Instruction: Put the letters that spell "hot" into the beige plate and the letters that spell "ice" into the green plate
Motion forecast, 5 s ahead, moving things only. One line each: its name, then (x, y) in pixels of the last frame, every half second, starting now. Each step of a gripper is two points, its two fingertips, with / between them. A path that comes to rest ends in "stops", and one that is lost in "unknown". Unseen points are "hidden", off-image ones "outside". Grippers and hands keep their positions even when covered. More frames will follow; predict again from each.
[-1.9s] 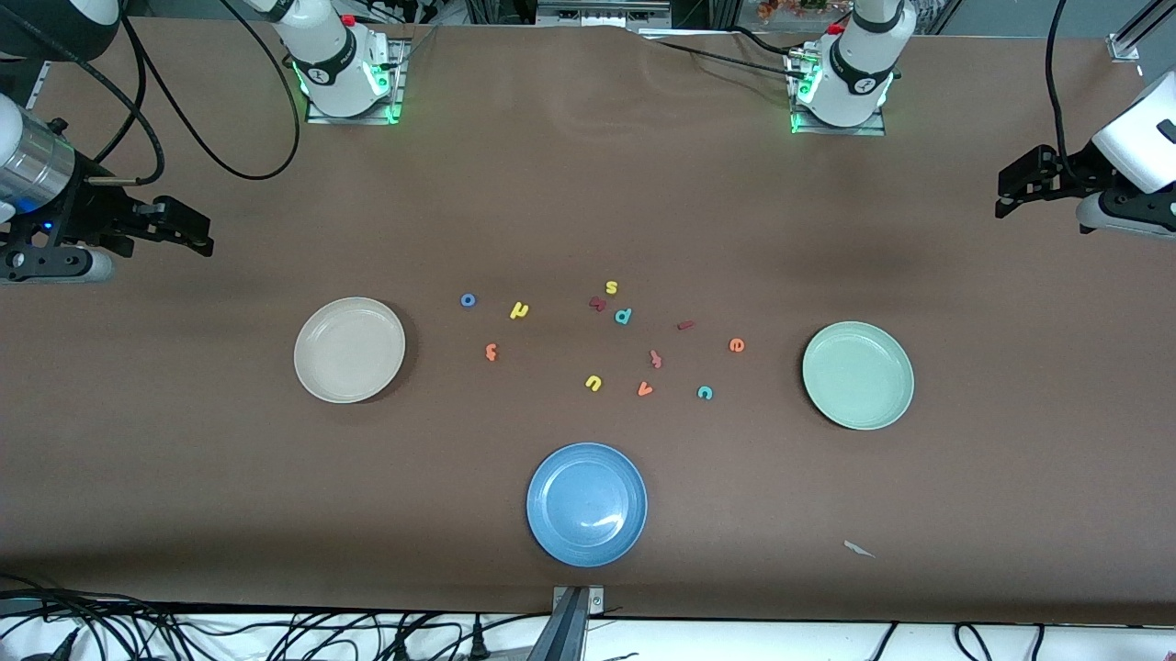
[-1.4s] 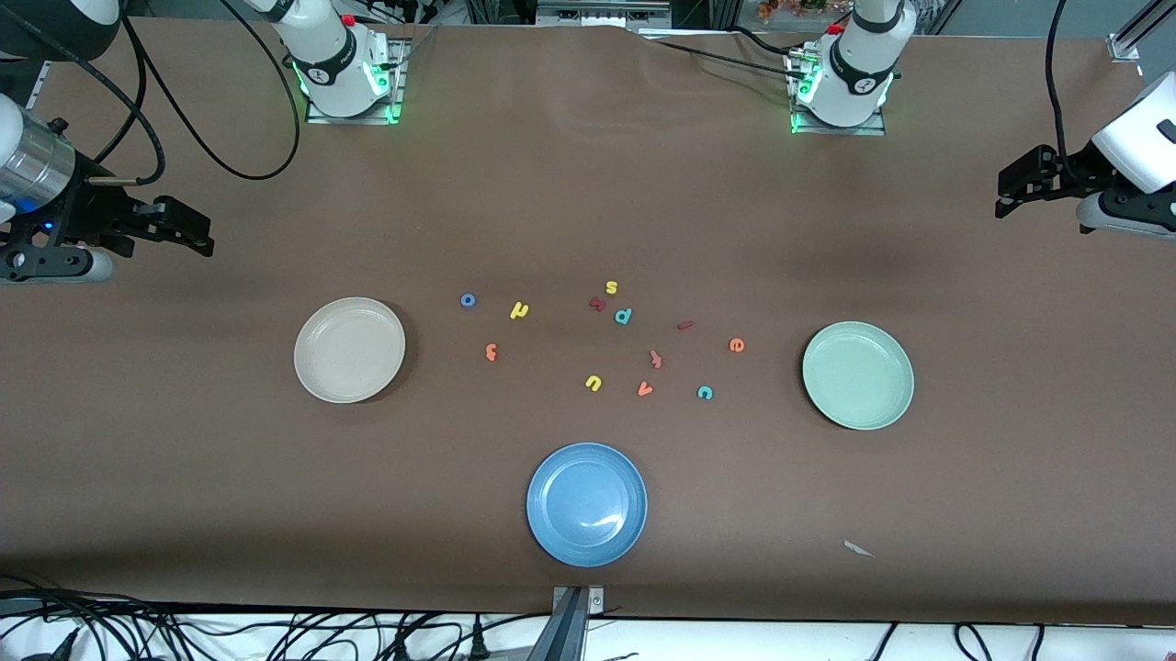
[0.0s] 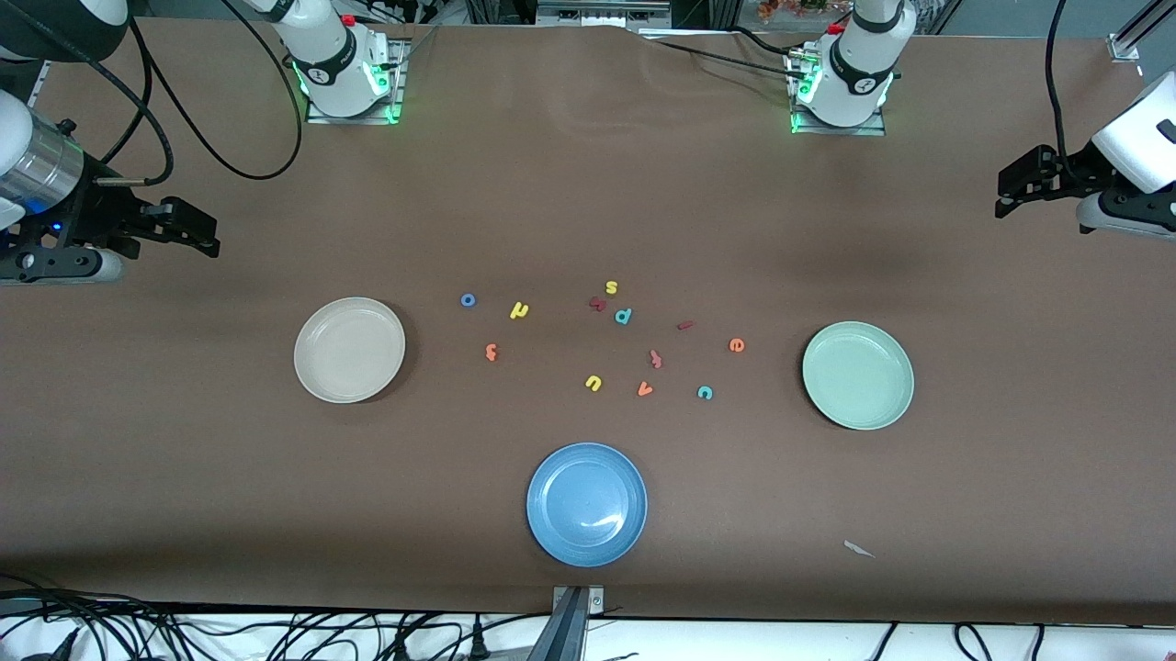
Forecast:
robot's left gripper: (1000, 211)/(1078, 225) (999, 211)/(1077, 225) (984, 219)/(1058, 234) (913, 266)/(974, 283) (826, 330)/(879, 346) (740, 337)/(790, 347) (722, 338)/(760, 344) (725, 338)/(757, 342) (726, 341)/(753, 345) (722, 341)/(745, 344) (727, 343)/(740, 344)
robot's right gripper: (142, 253)/(214, 251) (141, 254)/(214, 252) (141, 254)/(214, 253) (143, 256)/(216, 254) (145, 257)/(217, 255) (192, 271)/(260, 272) (313, 289)/(372, 303) (405, 294)/(455, 315) (461, 298)/(502, 324) (486, 302)/(524, 328) (497, 302)/(535, 326)

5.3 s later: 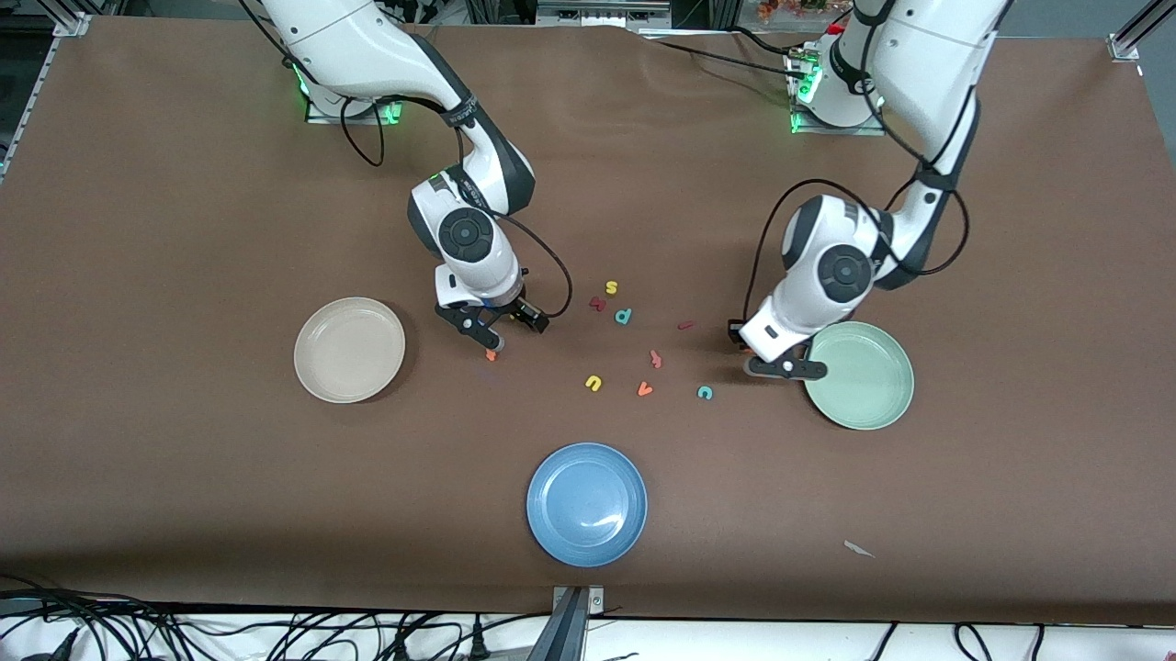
yellow letter h: (520, 310) (520, 310) (520, 310) (519, 311) (490, 322) (419, 339) (361, 348) hidden hidden hidden (356, 351)
orange letter e: hidden hidden hidden (768, 350) (822, 368) (842, 375) (842, 375) (842, 375) (842, 375) hidden hidden
robot's left gripper: (741, 343)/(755, 344) (812, 357)/(826, 358) (832, 359)/(863, 366) (760, 350)/(808, 364) (704, 375)/(753, 386) (685, 378)/(720, 387) (694, 389)/(720, 396) (693, 390)/(717, 395) (697, 391)/(711, 394) (726, 383)/(740, 385) (828, 389)/(843, 393)
robot's right gripper: (498, 302)/(534, 326) (504, 305)/(533, 324) (513, 308)/(531, 319) (517, 311)/(527, 317) (503, 318)/(514, 323) (418, 339)/(432, 341) (346, 348)/(360, 349) (347, 343)/(383, 344) (392, 333)/(440, 342) (442, 346)/(488, 358) (466, 350)/(508, 361)

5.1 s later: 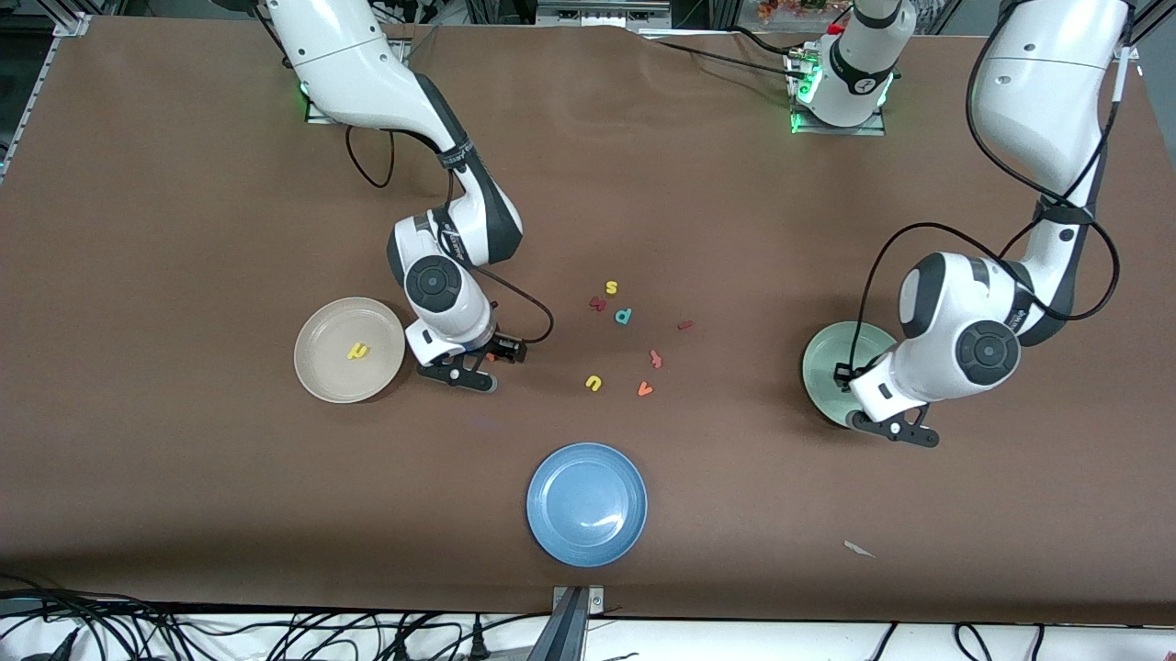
dark red letter i: (685, 325) (685, 325) (685, 325) hidden hidden hidden hidden hidden hidden hidden (854, 387)
robot's left gripper: (845, 385)/(860, 389) (813, 371)/(853, 383) (725, 340)/(773, 349) (682, 307)/(726, 325) (678, 304)/(707, 320) (684, 319)/(698, 328) (693, 330)/(698, 333) (761, 357)/(766, 359) (840, 373)/(846, 376) (821, 353)/(859, 371) (834, 315)/(889, 337)
robot's right gripper: (472, 348)/(512, 358) (479, 350)/(507, 356) (487, 353)/(496, 355) (476, 350)/(485, 352) (394, 348)/(404, 349) (359, 344)/(369, 343) (359, 337)/(396, 339) (420, 311)/(465, 322) (442, 303)/(484, 319) (449, 303)/(483, 316) (454, 303)/(482, 314)

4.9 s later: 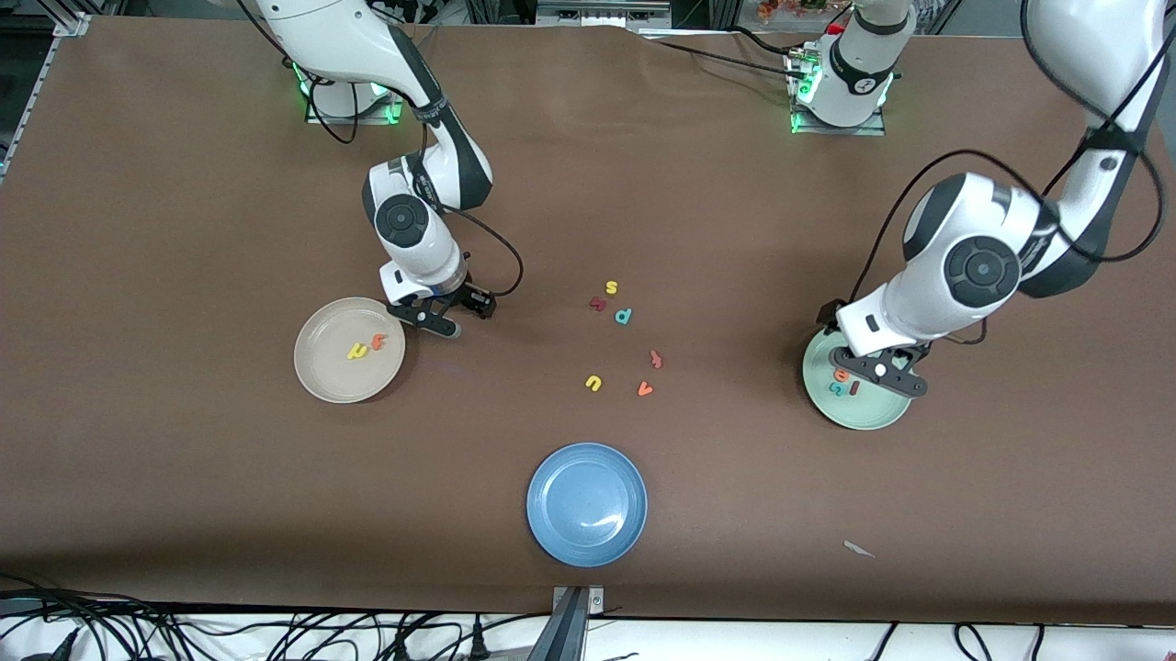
robot's left gripper: (829, 328)/(882, 350) (872, 271)/(937, 292) (919, 239)/(990, 254) (956, 241)/(1031, 250) (931, 229)/(1001, 238) (933, 223)/(1003, 232) (932, 231)/(1004, 239) stops
robot's right gripper: (452, 303)/(483, 314) (457, 303)/(479, 312) (463, 302)/(479, 308) (467, 300)/(479, 304) (387, 328)/(401, 329) (334, 344)/(357, 343) (338, 338)/(390, 339) (317, 332)/(371, 334) (236, 305)/(295, 307) (152, 208)/(223, 210) (117, 197)/(190, 201)

